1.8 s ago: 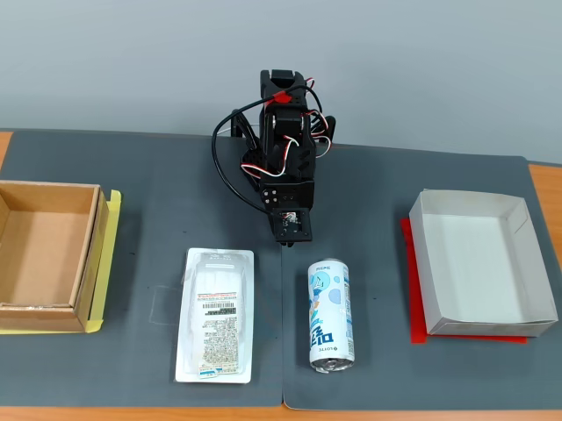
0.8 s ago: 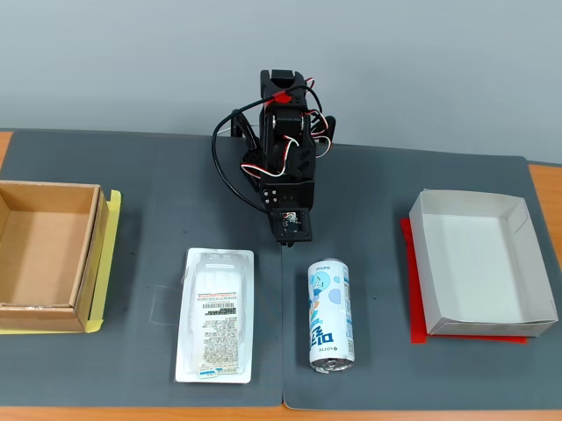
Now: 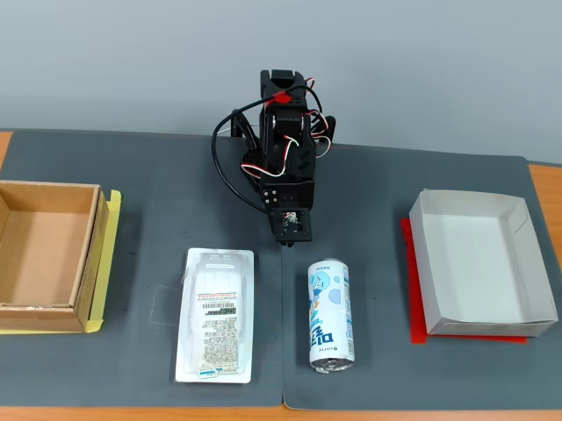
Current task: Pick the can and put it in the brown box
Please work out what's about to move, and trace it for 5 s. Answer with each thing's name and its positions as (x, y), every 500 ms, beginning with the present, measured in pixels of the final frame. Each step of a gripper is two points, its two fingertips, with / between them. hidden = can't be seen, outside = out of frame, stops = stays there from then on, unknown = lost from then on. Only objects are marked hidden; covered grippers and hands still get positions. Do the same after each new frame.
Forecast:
gripper: (286, 248)/(286, 248) (286, 248)/(286, 247) (290, 251)/(290, 251) (314, 265)/(314, 265) (335, 288)/(308, 290) (360, 294)/(325, 296) (356, 303)/(316, 304) (353, 314)/(315, 315) (352, 315)/(314, 313) (352, 323)/(315, 321) (351, 324)/(324, 323)

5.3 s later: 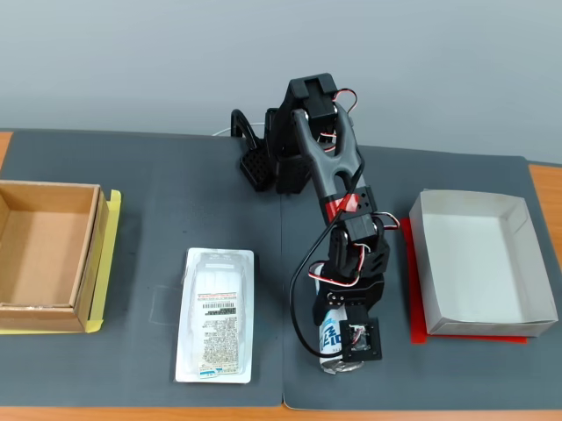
white and blue drink can: (338, 317) (275, 296) (172, 266) (66, 230) (17, 227) (12, 229) (9, 256) stops
gripper: (350, 324)/(329, 323) (343, 323)/(321, 328) (187, 278)/(162, 279) (62, 243)/(37, 237) (26, 240)/(2, 232) (24, 235)/outside (33, 238)/outside (84, 215)/(67, 205) (166, 173)/(149, 163) (275, 179)/(273, 179) (283, 215)/(282, 215)

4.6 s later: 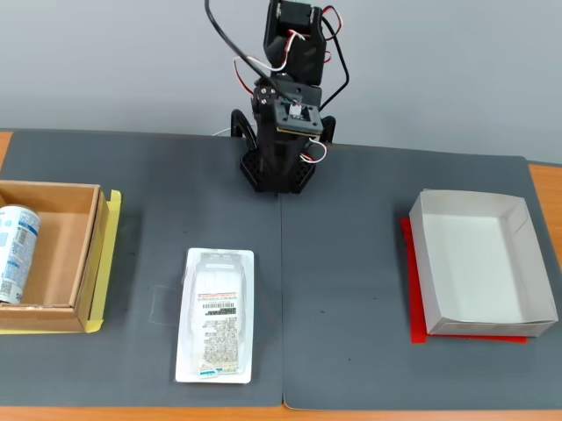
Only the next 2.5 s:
gripper: (280, 183)/(279, 183) (287, 221)/(287, 221) (275, 253)/(275, 253) (275, 249)/(275, 249) (284, 248)/(284, 248) (286, 248)/(286, 248)

